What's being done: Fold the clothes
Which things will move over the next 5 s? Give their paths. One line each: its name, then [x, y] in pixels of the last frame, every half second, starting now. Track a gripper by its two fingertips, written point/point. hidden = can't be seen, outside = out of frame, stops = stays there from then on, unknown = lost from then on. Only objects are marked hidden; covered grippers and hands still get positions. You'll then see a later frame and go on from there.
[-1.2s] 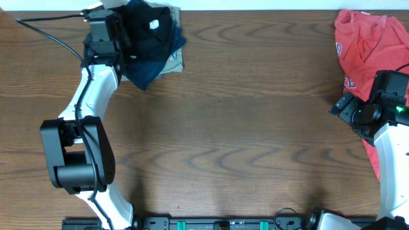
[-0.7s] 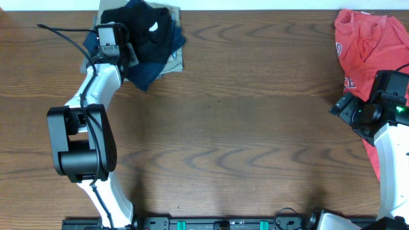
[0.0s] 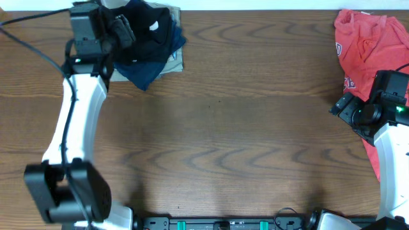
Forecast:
robot's left gripper: [112, 19]/[131, 13] [147, 45]/[167, 40] [136, 32]/[162, 27] [122, 102]/[157, 94] [141, 158]/[174, 155] [142, 159]/[175, 155] [145, 132]/[176, 140] [117, 126]/[150, 127] [110, 124]/[146, 126] stops

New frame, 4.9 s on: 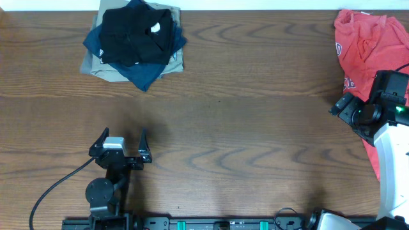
robot's right gripper: [338, 109]/[365, 130] [338, 109]/[365, 130] [338, 109]/[365, 130] [346, 103]/[374, 126] [341, 98]/[374, 116] [308, 118]/[338, 121] [302, 123]/[333, 123] [294, 130]/[329, 127] stops

